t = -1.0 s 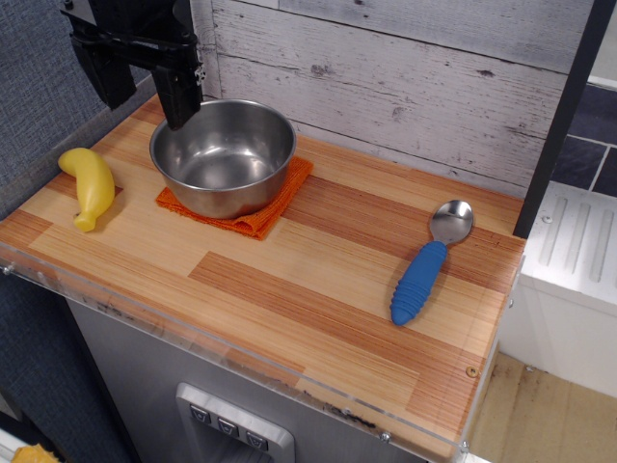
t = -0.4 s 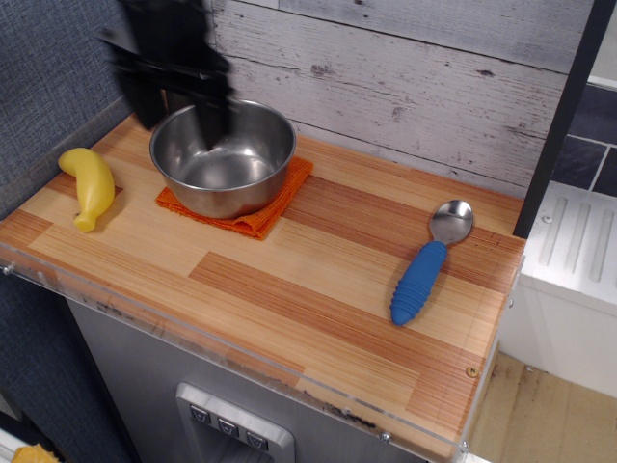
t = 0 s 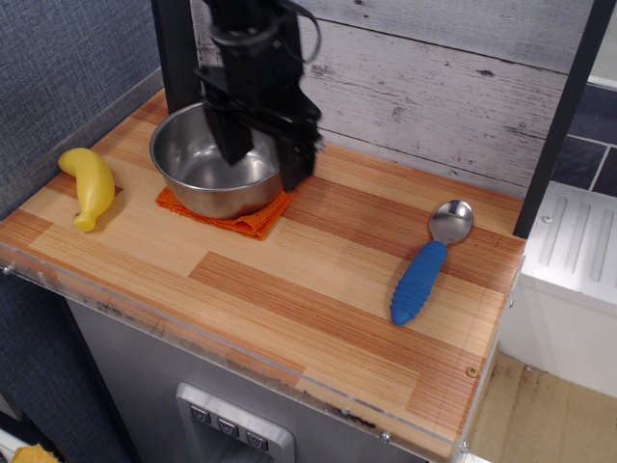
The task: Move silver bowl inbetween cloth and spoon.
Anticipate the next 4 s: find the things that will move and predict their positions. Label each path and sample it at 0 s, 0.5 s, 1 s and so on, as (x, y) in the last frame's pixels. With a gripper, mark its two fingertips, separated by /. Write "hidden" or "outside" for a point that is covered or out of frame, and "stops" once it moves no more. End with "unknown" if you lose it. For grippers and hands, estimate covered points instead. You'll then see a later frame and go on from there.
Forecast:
silver bowl: (223, 158) (223, 158) (223, 158) (183, 145) (215, 142) (281, 156) (320, 191) (329, 205) (338, 212)
black robot gripper: (236, 160)/(294, 187) (236, 196)/(284, 224) (242, 199)/(265, 215) (209, 155)/(231, 170) (244, 151)/(265, 167) (310, 170)/(331, 186) (349, 210)/(367, 227) (350, 214)/(373, 233) (328, 150)/(372, 181)

